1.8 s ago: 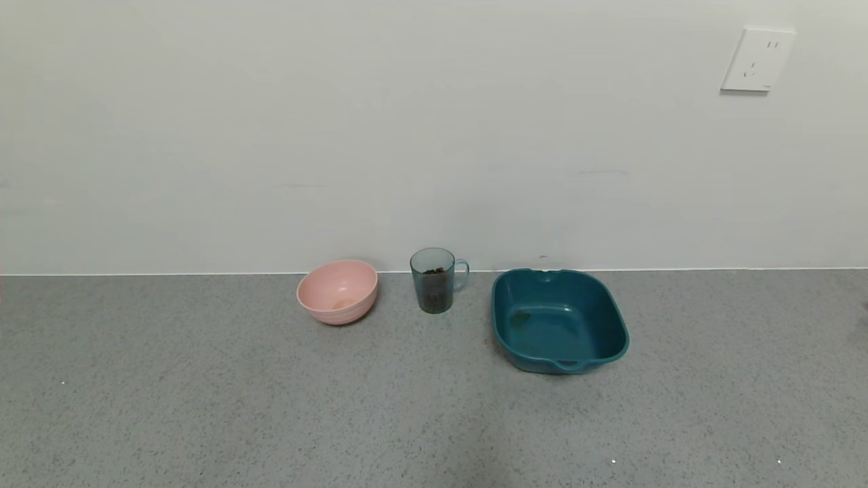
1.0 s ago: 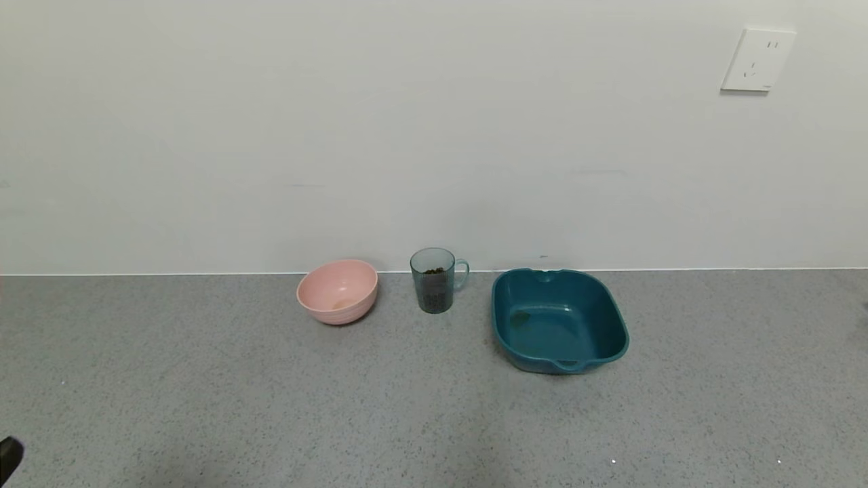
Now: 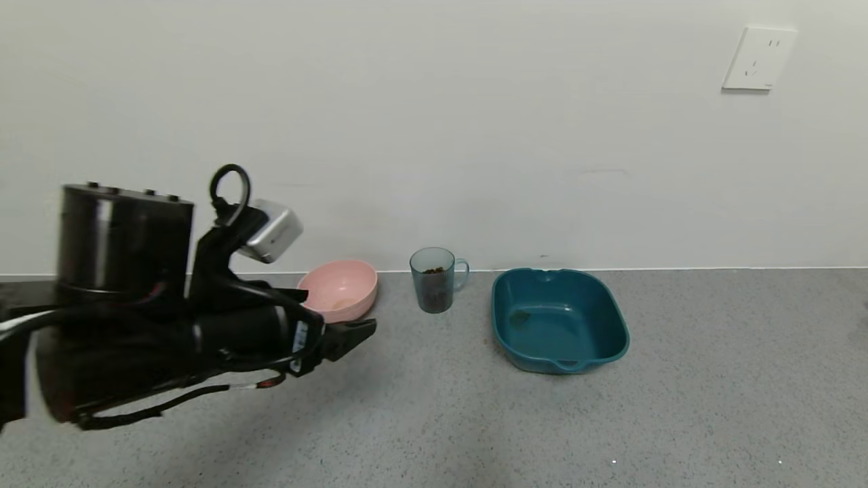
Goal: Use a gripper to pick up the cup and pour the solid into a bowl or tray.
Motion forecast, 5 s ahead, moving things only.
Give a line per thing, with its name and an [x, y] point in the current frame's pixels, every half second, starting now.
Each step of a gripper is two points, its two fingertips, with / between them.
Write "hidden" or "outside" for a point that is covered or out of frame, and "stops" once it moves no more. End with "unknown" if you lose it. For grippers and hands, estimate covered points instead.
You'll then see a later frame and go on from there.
translucent blue cup with handle: [435, 281] [435, 281] [435, 281] [435, 281] [435, 281] [435, 281] [435, 281] [435, 281] [434, 278] [431, 263] [438, 248]
brown coffee beans: [434, 290] [434, 290] [434, 290] [434, 290] [434, 290] [434, 290] [434, 290] [434, 290] [432, 287] [429, 272] [430, 260]
robot's left gripper: [308, 293]/[374, 319] [375, 293]/[432, 308] [390, 299]/[441, 308] [399, 298]/[447, 305] [406, 284]/[452, 289] [410, 277]/[455, 281] [412, 277]/[455, 281] [417, 278]/[450, 282] [416, 277]/[449, 280] [410, 263]/[445, 266] [410, 243]/[449, 249]

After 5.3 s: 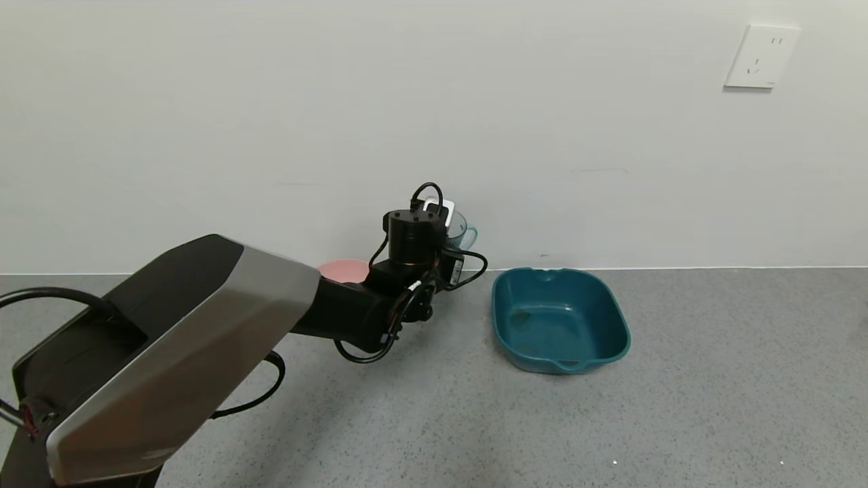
translucent blue cup with handle: [445, 244] [476, 242] [496, 247] [507, 257] [510, 261] [513, 262] [515, 258] [515, 252] [514, 251] [515, 255] [517, 258]
brown coffee beans: hidden hidden hidden hidden hidden hidden hidden hidden hidden [522, 274] [536, 305]
robot's left gripper: [416, 238]/[454, 249] [444, 235]/[482, 253] [466, 228]/[499, 256] [481, 238]/[507, 271] [485, 241]/[505, 277] [488, 239]/[502, 276] [498, 234]/[506, 273] [503, 230]/[505, 269] [507, 226]/[503, 266] [510, 233]/[502, 271] [516, 235]/[504, 271]

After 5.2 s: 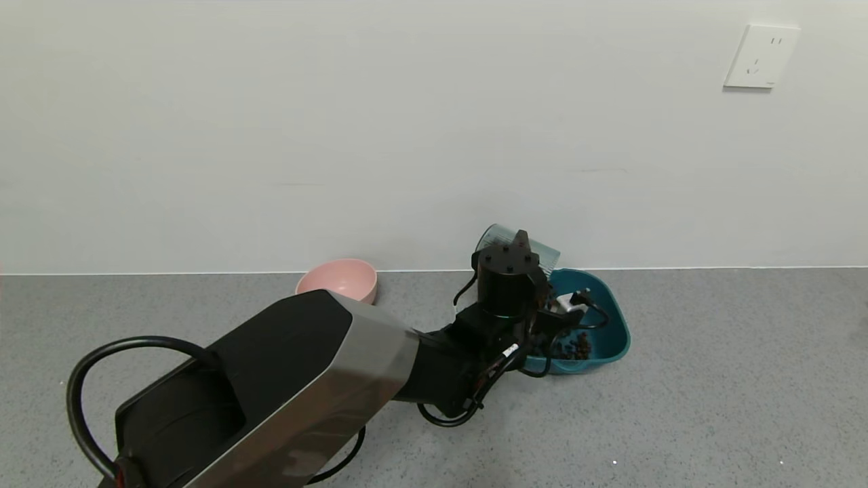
translucent blue cup with handle: [518, 259] [519, 259] [519, 259] [519, 257] [515, 248] [505, 247] [494, 236] [472, 218] [453, 235] [415, 269] [387, 305]
brown coffee beans: [542, 320] [546, 327] [550, 333] stops
robot's left gripper: [517, 236]/[505, 272] [519, 238]/[506, 274] [519, 238]/[507, 274] [518, 234]/[506, 270] [511, 222]/[504, 259] [493, 224]/[501, 264] [466, 210]/[493, 248] [436, 203]/[479, 227] [423, 226]/[466, 244] [394, 266]/[431, 286] [369, 297]/[403, 319]

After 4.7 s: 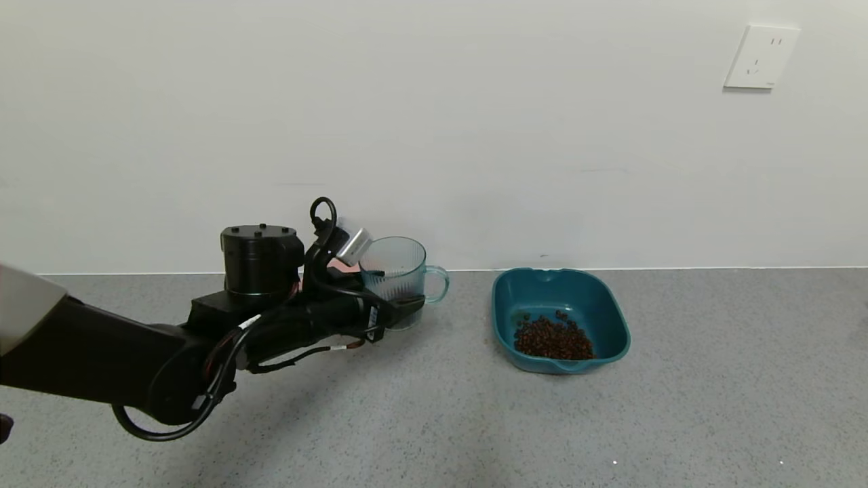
translucent blue cup with handle: [397, 282] [382, 316] [384, 336] [389, 354] [391, 361] [390, 365] stops
robot's left gripper: [381, 276]/[416, 297] [369, 312]/[402, 335] [372, 326]/[403, 350] [378, 346]/[408, 370] [378, 350]/[410, 375] [376, 348]/[413, 378] [370, 351]/[410, 382] [332, 318]/[382, 351] [222, 246]/[294, 281] [54, 221]/[156, 262] outside

